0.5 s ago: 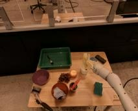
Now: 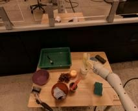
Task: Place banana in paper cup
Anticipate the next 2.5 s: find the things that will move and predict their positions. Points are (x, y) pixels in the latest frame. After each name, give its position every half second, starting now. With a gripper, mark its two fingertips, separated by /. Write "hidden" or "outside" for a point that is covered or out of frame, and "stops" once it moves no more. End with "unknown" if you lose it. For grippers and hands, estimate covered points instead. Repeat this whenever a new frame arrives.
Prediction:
robot's right gripper: (88, 61)/(87, 61) (88, 60)/(87, 60) (87, 61)/(87, 61) (88, 60)/(84, 63) (91, 59)/(82, 65) (92, 59)/(82, 66)

